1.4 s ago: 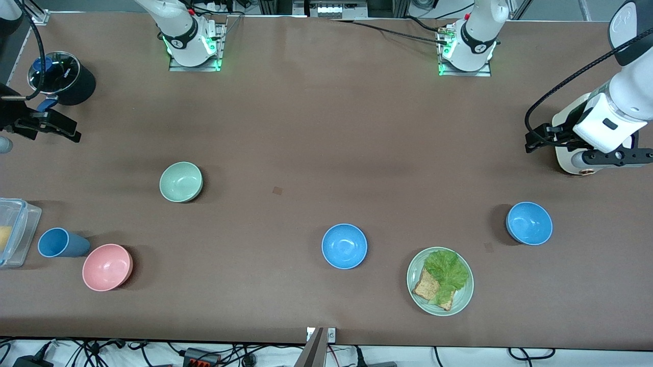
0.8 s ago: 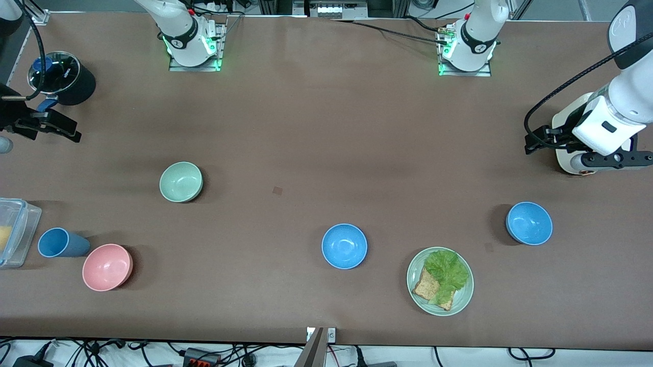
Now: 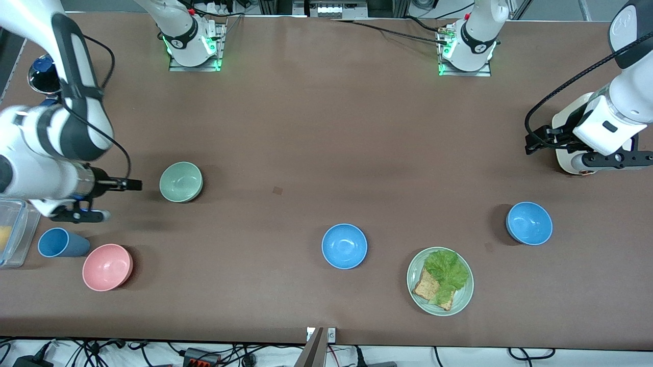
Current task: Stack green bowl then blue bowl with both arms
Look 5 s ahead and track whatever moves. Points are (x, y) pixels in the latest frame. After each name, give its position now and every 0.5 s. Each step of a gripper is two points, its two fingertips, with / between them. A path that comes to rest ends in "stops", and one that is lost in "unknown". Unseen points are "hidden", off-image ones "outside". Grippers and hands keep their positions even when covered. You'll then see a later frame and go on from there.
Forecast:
green bowl: (181, 181) (181, 181) (181, 181) (204, 177) (247, 170) (290, 163) (322, 162) (330, 161) stops
blue bowl: (530, 223) (530, 223) (530, 223) (530, 223) (530, 223) (530, 223) (528, 223) (508, 216) (466, 202) (395, 180) (339, 158)
robot's left gripper: (528, 151)/(566, 150) (528, 151)/(566, 150) (527, 153)/(564, 152) (529, 183)/(563, 181) (545, 227)/(574, 229) (535, 226)/(561, 230) (538, 226)/(546, 228) (525, 224)/(526, 224) (489, 205)/(490, 205) (405, 178)/(407, 178) (355, 151)/(356, 151)
robot's right gripper: (109, 185)/(140, 186) (138, 183)/(166, 182) (151, 184)/(175, 184) (164, 183)/(168, 183) (202, 188)/(203, 188) (265, 168)/(266, 168) (302, 165)/(303, 164) (311, 162)/(316, 161) (288, 175)/(314, 173) (200, 182)/(234, 185) (115, 174)/(150, 178)

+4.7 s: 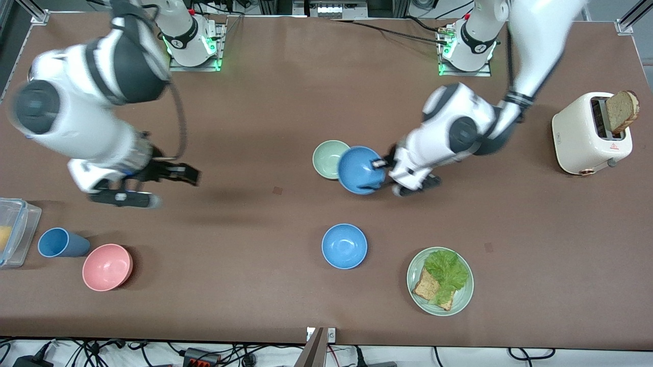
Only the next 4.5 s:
blue bowl: (361, 170) (339, 156) stops
robot's left gripper: (376, 164)/(377, 164) (355, 150)/(356, 150) (356, 151)/(357, 151) (350, 151)/(353, 150) (359, 160)/(372, 156) (400, 184)/(422, 179) (449, 199)/(481, 202) (514, 182)/(550, 188) (536, 151)/(575, 154) (532, 148)/(570, 152)
robot's right gripper: (158, 178)/(193, 182) (92, 170)/(127, 175) (33, 160)/(72, 161) (31, 159)/(71, 161) (40, 150)/(79, 152) stops

